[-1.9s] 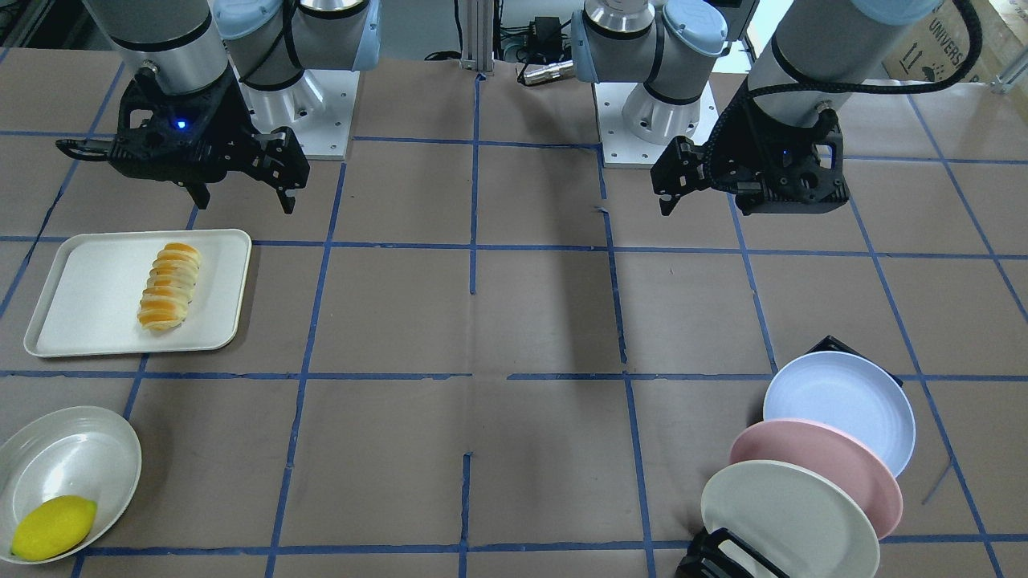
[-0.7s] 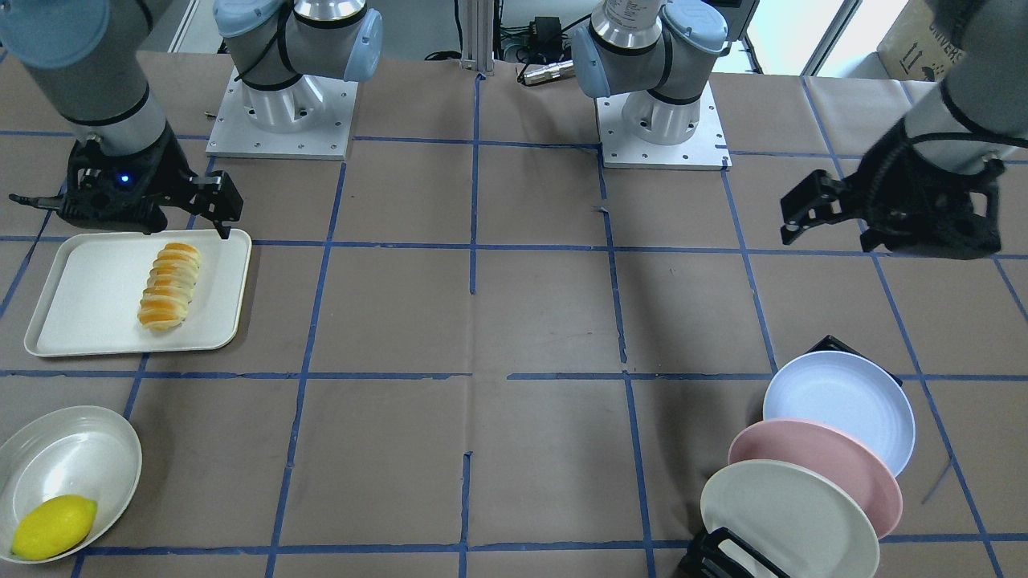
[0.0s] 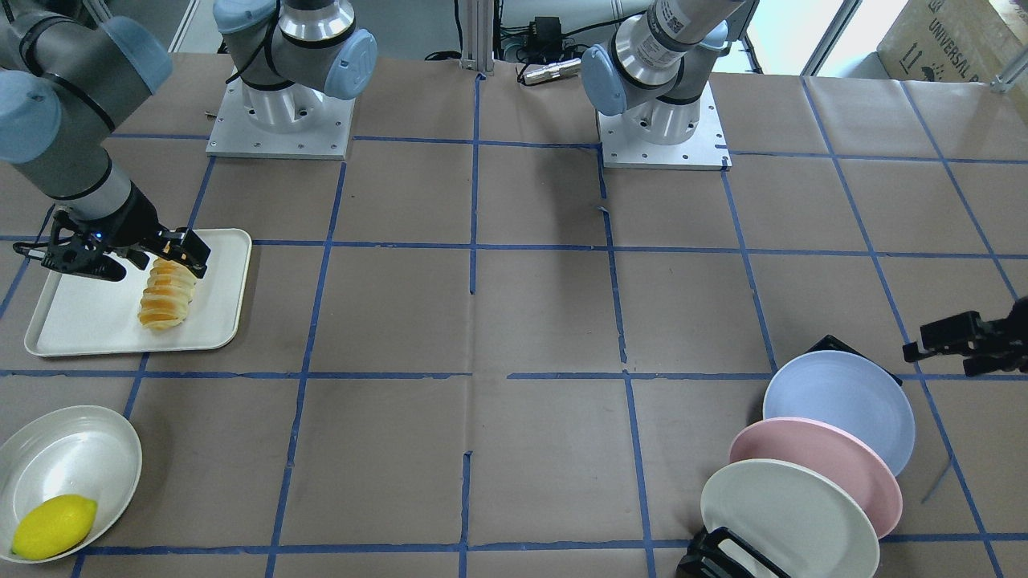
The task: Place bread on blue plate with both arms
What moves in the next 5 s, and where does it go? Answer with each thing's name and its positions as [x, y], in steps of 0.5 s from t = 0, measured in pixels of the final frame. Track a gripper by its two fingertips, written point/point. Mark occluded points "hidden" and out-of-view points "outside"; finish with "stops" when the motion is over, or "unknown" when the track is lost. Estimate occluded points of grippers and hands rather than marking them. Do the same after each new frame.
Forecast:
bread loaf: [169, 286] [169, 286] [169, 286] [158, 261] [137, 213] [148, 181] [182, 159] [215, 138] [232, 129] stops
blue plate: [838, 414] [838, 414] [838, 414] [838, 413] [838, 412] [825, 392] [803, 358] [780, 324] [714, 319] [610, 338] [506, 358]
robot's left gripper: [963, 365]/[906, 352] [963, 435]/[913, 424] [931, 442]/[887, 432] [912, 431]/[880, 424] [898, 423]/[892, 422] [905, 419]/[902, 419] [918, 392]/[915, 391] [884, 340]/[880, 339] [771, 313]/[767, 312] [638, 341]/[633, 340] [547, 367]/[542, 366]
robot's right gripper: [201, 272]/[147, 264] [189, 309]/[141, 299] [192, 318]/[147, 309] [170, 311]/[159, 309] [139, 252]/[127, 250] [151, 197]/[151, 197] [237, 163]/[237, 163] [253, 160]/[253, 160] stops

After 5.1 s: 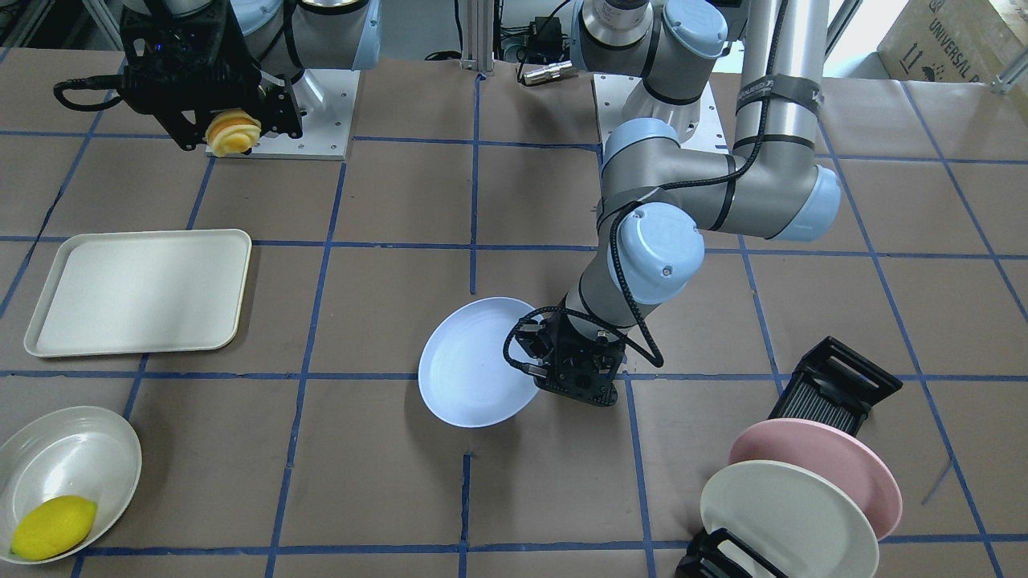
bread loaf: [233, 132] [241, 144] [268, 175] [333, 240] [396, 308] [458, 374] [464, 380] stops
robot's left gripper: [540, 369]/[535, 367] [539, 375]/[528, 371] [603, 362]/[545, 346] [681, 285]/[608, 273] [718, 247]/[641, 237] [728, 241]/[649, 232] [735, 235]/[658, 226] [744, 226]/[667, 216] [746, 225]/[669, 212] [750, 225]/[673, 212] [750, 227]/[673, 222]
robot's right gripper: [254, 163]/[254, 163] [258, 169]/[258, 169] [288, 202]/[288, 202] [375, 287]/[375, 287] [439, 362]/[439, 362] [474, 402]/[474, 402] [480, 403]/[479, 404] [498, 388]/[460, 409] [505, 381]/[453, 410] [485, 354]/[425, 382] [398, 317]/[318, 336]

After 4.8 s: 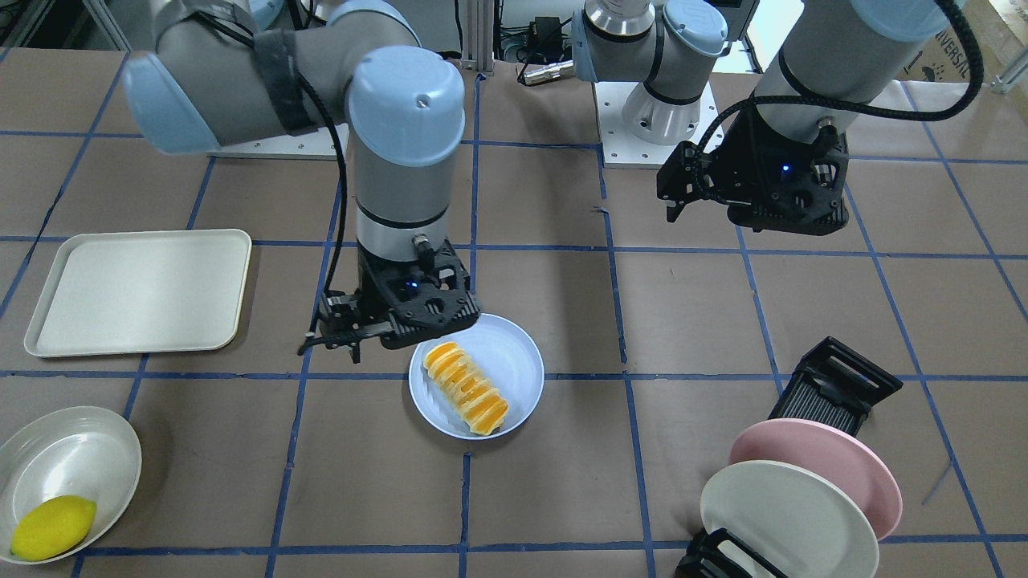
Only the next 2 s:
robot's right gripper: [433, 334]/[360, 356] [317, 261]/[228, 272] [262, 200]/[171, 209] [282, 171]/[200, 174] [270, 168]/[186, 168]

